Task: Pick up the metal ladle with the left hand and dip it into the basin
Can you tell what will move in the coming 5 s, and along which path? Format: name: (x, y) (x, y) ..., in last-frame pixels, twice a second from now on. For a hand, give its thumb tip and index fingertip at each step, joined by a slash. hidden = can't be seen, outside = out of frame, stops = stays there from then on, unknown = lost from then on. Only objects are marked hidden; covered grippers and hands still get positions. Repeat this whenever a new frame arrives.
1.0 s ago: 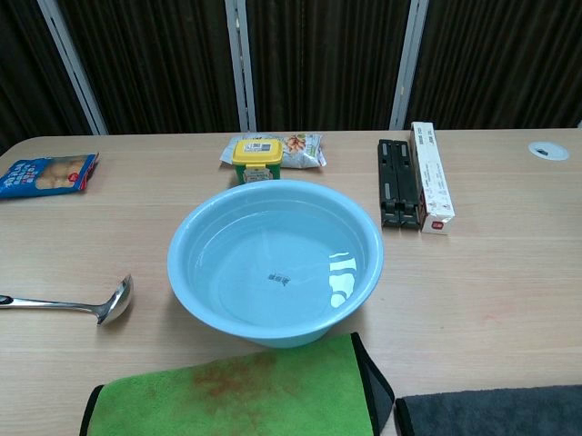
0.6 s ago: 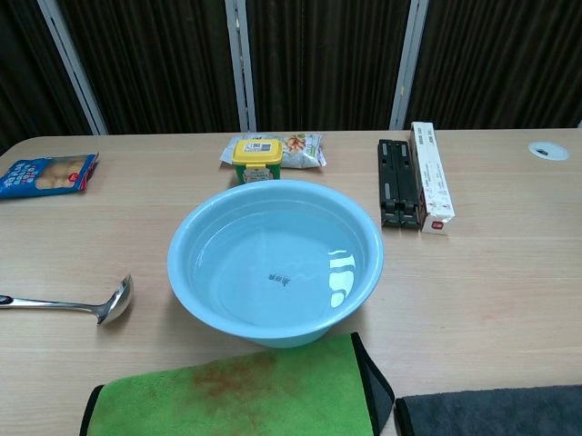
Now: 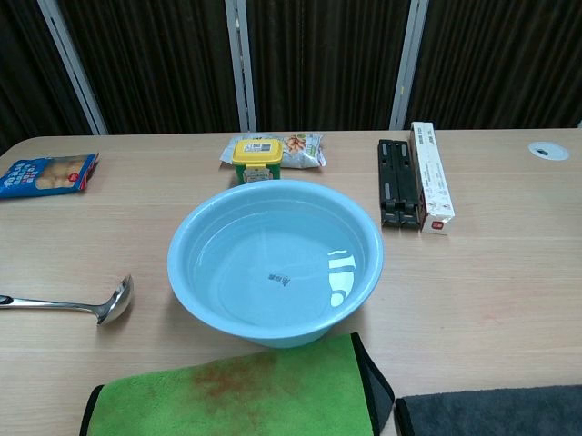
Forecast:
metal ladle: (73, 303) (73, 303) (73, 303) (73, 303) (73, 303) (73, 303) (73, 303) (73, 303) (74, 300) (88, 313) (153, 358)
left robot hand: outside (6, 295)/(17, 275) (22, 300)/(33, 281) (39, 308)/(49, 291) (42, 314)/(52, 297) (43, 316)/(51, 300) (40, 312)/(46, 300) (32, 302)/(36, 294) (20, 288)/(24, 280) (29, 295)/(34, 286) (97, 332)/(104, 323)

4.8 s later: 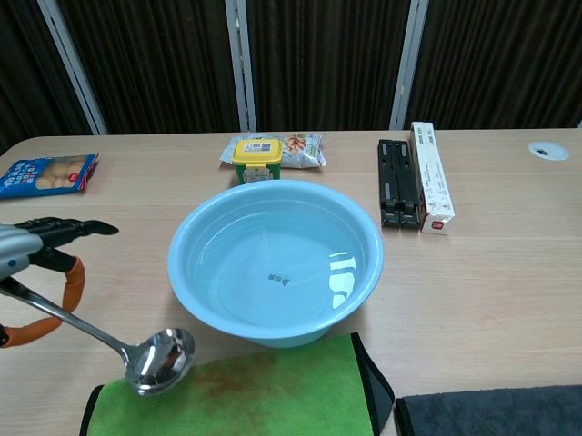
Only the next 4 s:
metal ladle: (115, 342) (208, 382) (212, 298) (221, 241) (240, 232) (256, 244) (265, 257) (257, 264) (252, 243)
left robot hand: (60, 320)/(66, 311) (152, 351)/(161, 341) (156, 273)/(164, 263) (169, 221)/(174, 212) (194, 214)/(199, 205) (214, 225)/(218, 217) (222, 250)/(223, 242) (213, 239)/(215, 232) (200, 216)/(202, 207)

